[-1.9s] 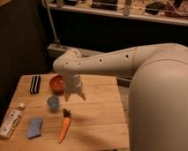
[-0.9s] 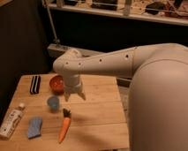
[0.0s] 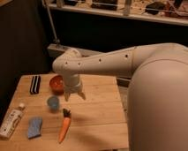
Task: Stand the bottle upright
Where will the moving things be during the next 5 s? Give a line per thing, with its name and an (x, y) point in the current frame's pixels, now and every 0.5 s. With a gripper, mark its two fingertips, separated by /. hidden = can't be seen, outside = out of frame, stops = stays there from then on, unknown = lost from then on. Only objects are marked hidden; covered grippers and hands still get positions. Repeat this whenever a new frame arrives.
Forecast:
robot's right gripper: (66, 99)/(84, 97) (60, 94)/(77, 87) (50, 96)/(64, 84) (44, 98)/(52, 83) (44, 97)/(51, 82) (39, 93)/(38, 77) (36, 93)/(26, 79) (29, 92)/(16, 81) (26, 91)/(10, 82) (26, 91)/(10, 82) (19, 95)/(0, 87)

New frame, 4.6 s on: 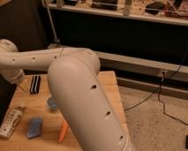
robot's right gripper: (25, 91)/(9, 82) (19, 95)/(0, 87) (22, 98)/(4, 91) (23, 102)/(4, 97) (23, 103)/(5, 100) (24, 104)/(6, 102) (24, 104)/(6, 102) (25, 106)/(7, 104) (26, 108)/(9, 106) (27, 108)/(10, 107) (27, 108)/(10, 106)

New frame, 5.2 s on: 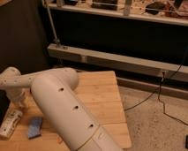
white labeled plastic bottle: (12, 122) (14, 122) (15, 122) (17, 121) (19, 117) (22, 112) (29, 109) (32, 106) (34, 104) (36, 101) (38, 98)
robot's right gripper: (25, 107)/(13, 107) (19, 107)/(18, 107) (20, 107)/(18, 107) (22, 105)/(21, 105) (24, 99)/(22, 98) (27, 95)/(26, 95) (32, 93)/(31, 93) (34, 92)/(33, 91) (35, 90)/(34, 89) (36, 89)/(34, 89) (37, 86)/(36, 86)

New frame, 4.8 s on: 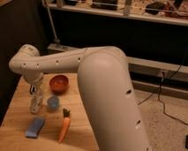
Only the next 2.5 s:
white labeled plastic bottle: (37, 100) (39, 96) (40, 95) (40, 95) (41, 96) (42, 95)
robot's right gripper: (36, 88)/(35, 87) (37, 85)/(36, 84) (37, 84)/(36, 83) (36, 84)/(35, 83) (36, 84)/(35, 84) (37, 84)/(36, 83)

